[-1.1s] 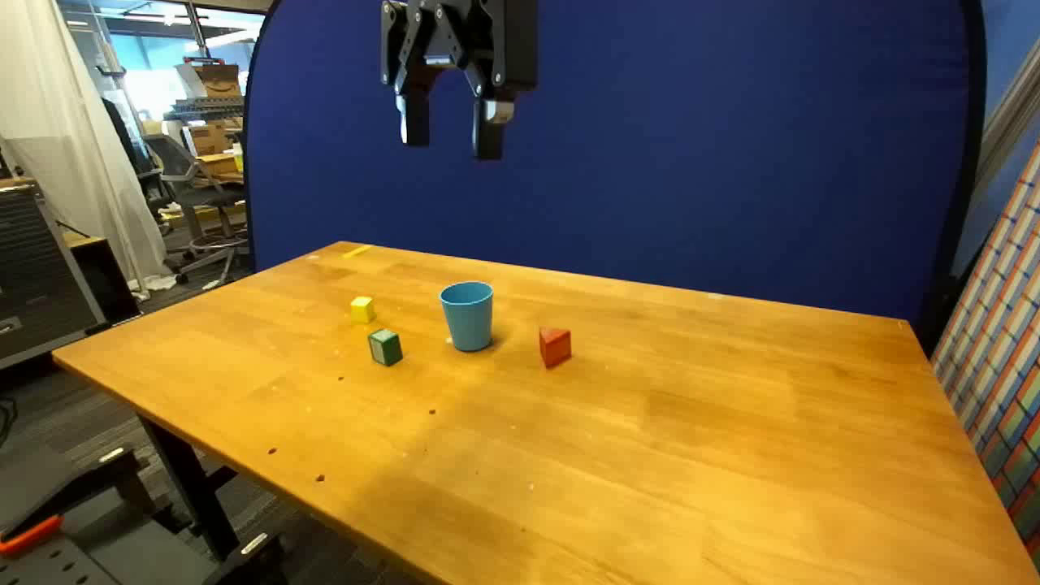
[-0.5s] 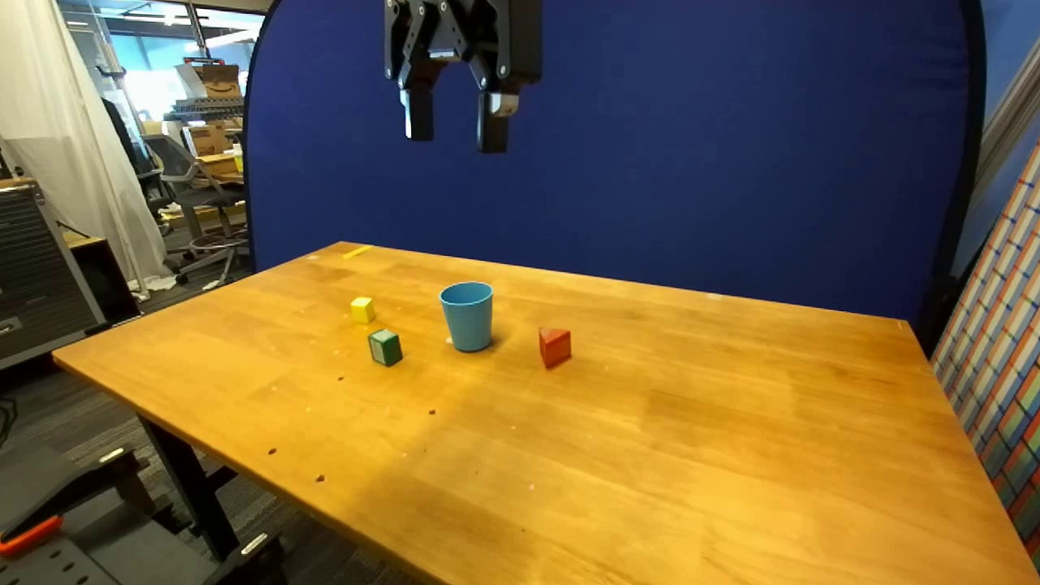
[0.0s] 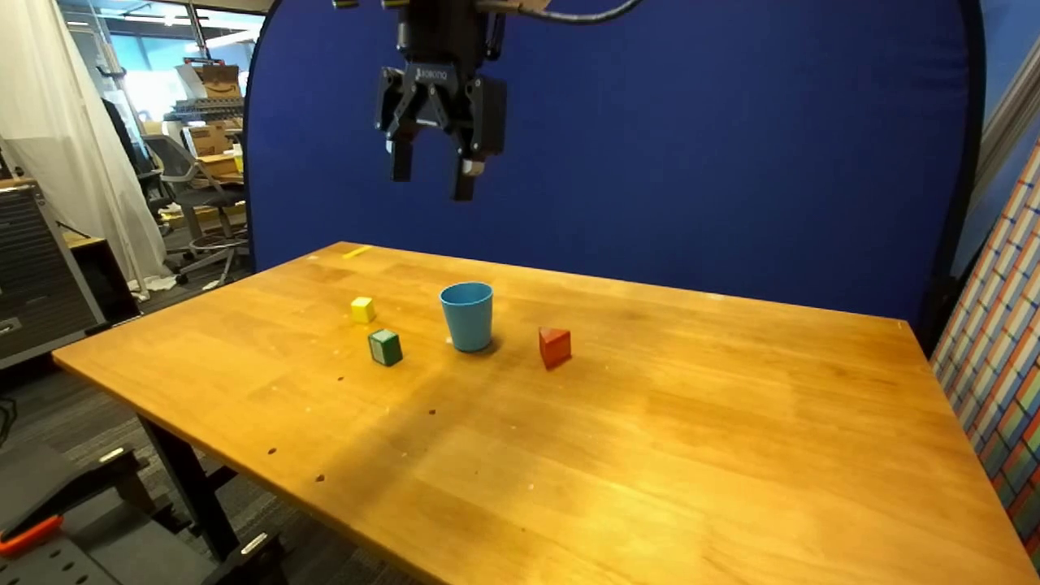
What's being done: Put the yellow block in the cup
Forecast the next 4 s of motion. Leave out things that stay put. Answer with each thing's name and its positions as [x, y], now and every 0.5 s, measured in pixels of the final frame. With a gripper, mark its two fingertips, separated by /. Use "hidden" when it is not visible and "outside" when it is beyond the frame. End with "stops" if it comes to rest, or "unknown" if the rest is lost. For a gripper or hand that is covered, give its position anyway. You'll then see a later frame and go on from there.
yellow block: [362, 309] [362, 309] [362, 309] [362, 309] [362, 309] [381, 305] [408, 291] [440, 272] [463, 258]
robot gripper: [401, 179]/[460, 198] [368, 240]/[422, 252] [352, 279]/[402, 290] [344, 296]/[392, 308] [341, 302]/[388, 314] [368, 301]/[394, 310] [399, 289]/[418, 298] [431, 272]/[450, 282] [455, 260]/[473, 270]

